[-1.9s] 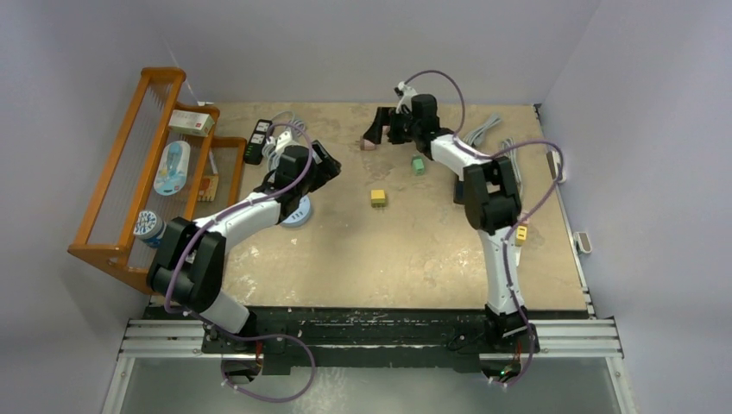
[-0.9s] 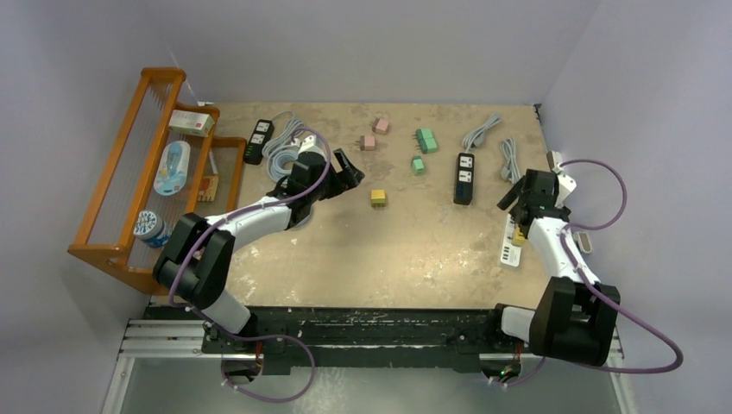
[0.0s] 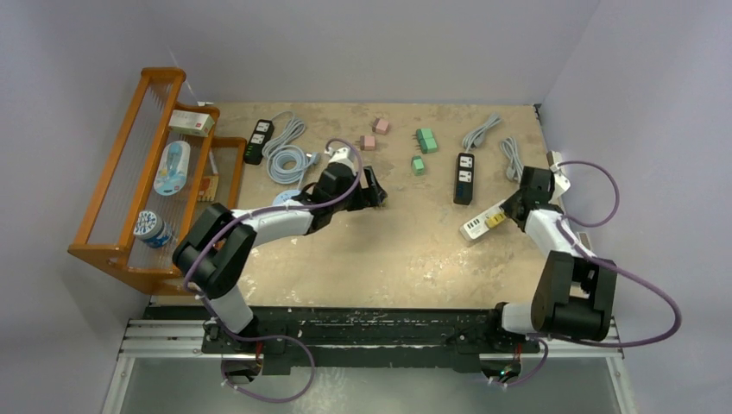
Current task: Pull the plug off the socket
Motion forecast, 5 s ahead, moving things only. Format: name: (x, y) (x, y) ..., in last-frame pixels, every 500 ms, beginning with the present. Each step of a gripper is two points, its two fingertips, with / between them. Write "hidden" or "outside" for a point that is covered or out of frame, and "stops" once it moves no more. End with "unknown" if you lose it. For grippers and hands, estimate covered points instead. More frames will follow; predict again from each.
white power strip: (486, 220) (486, 220) (486, 220) (486, 220) (486, 220) (486, 220) (486, 220) (486, 220) (478, 217) (486, 203) (491, 193)
yellow plug: (494, 217) (492, 215) hidden hidden hidden hidden (492, 215) (491, 216) (485, 215) (492, 205) (497, 197)
robot's left gripper: (362, 198)/(386, 195) (416, 199)/(440, 201) (409, 202)/(434, 204) (313, 178)/(340, 167) (291, 192)/(318, 179) (291, 195)/(318, 183) (306, 201)/(332, 191) (325, 200)/(350, 192) (359, 201)/(385, 198) (387, 203)/(413, 203) (438, 203)/(460, 210)
robot's right gripper: (510, 207)/(516, 212) (519, 184)/(525, 190) (478, 175)/(485, 178) (391, 132)/(396, 133) (362, 145)/(367, 146) (354, 139)/(376, 140) (470, 119)/(501, 130) (480, 200)/(505, 218) (487, 212)/(490, 214) (495, 199)/(501, 203) (499, 191)/(505, 195)

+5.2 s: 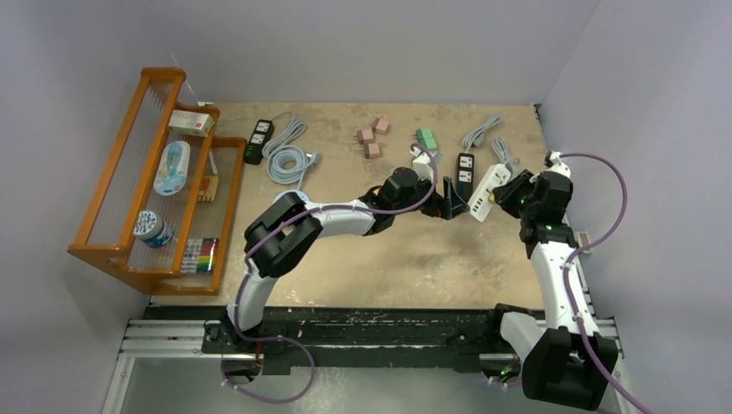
white power strip: (488, 192) (490, 201) (492, 213) (499, 224) (503, 231) stops
yellow plug: (494, 197) (500, 188) (508, 179) (506, 175) (475, 180) (408, 195) (395, 200) stops
black power strip: (464, 178) (464, 178) (464, 178) (464, 178) (464, 178) (464, 178) (464, 178) (468, 179) (479, 181) (489, 181) (491, 181)
robot's left gripper: (448, 202)/(469, 208) (478, 211)/(484, 212) (480, 228)/(487, 229) (455, 221)/(476, 227) (349, 155)/(376, 152) (293, 175)/(319, 165) (294, 179)/(320, 169) (295, 195)/(320, 186) (298, 200)/(322, 191) stops
robot's right gripper: (497, 190)/(502, 194) (500, 194)/(506, 198) (507, 169)/(513, 173) (516, 172)/(522, 176) (445, 178)/(451, 180) (391, 195)/(396, 196) (384, 190)/(405, 191) (427, 164)/(447, 169) (446, 166)/(465, 176) (472, 143)/(500, 159) (497, 202)/(523, 225)

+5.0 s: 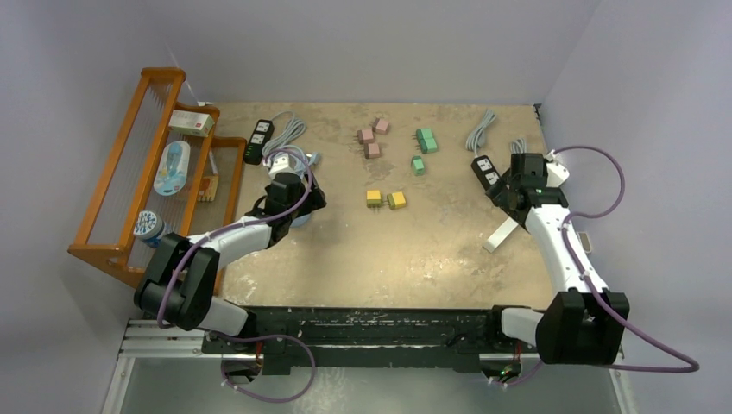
white power strip: (503, 231) (501, 229) (506, 217) (518, 199) (514, 173) (514, 148) (524, 165) (536, 184) (538, 198) (540, 202) (544, 204)
robot's left gripper: (298, 202)/(323, 194) (298, 201)/(322, 193) (298, 204)/(323, 196) (300, 200)/(324, 192) (301, 199)/(325, 192) (300, 201)/(324, 193) (298, 201)/(323, 193) (285, 190)/(310, 177) (283, 166)/(309, 153) (288, 177)/(314, 165) (291, 181)/(317, 170)
robot's right gripper: (498, 198)/(524, 221) (485, 220)/(511, 241) (491, 228)/(499, 235) (506, 200)/(514, 207) (501, 175)/(508, 181) (500, 152)/(507, 158) (497, 154)/(516, 171) (489, 138)/(515, 154) (460, 134)/(489, 144) (510, 174)/(523, 201) (535, 162)/(547, 192)

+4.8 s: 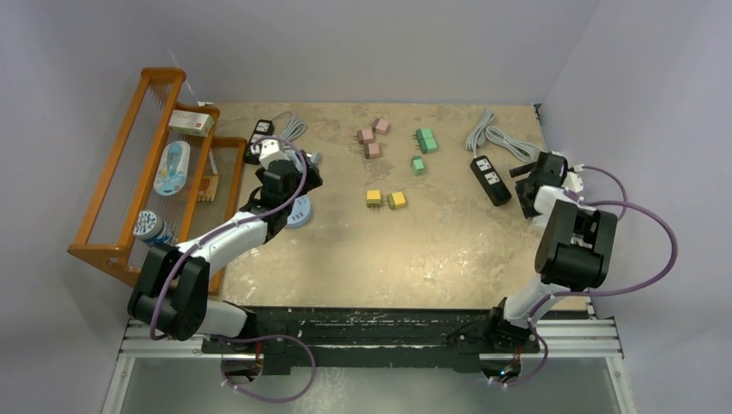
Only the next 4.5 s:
white power strip: (543, 204) (544, 204) (542, 204) (534, 197) (511, 180) (503, 174) stops
black power strip: (491, 181) (491, 181) (491, 181) (491, 181) (475, 178) (468, 177) stops
robot's left gripper: (290, 179)/(316, 169) (295, 185)/(321, 175) (294, 185)/(321, 176) (294, 185)/(321, 176) (294, 186)/(321, 176) (291, 185)/(318, 176) (272, 169)/(300, 157) (273, 177)/(301, 168) (282, 179)/(311, 174) (284, 180)/(312, 175)
robot's right gripper: (515, 177)/(525, 205) (580, 168)/(588, 201) (547, 197)/(553, 226) (545, 180)/(551, 208) (505, 154)/(517, 180) (529, 115)/(547, 145) (467, 157)/(496, 170) (450, 168)/(482, 174) (421, 177)/(449, 170) (423, 177)/(451, 170)

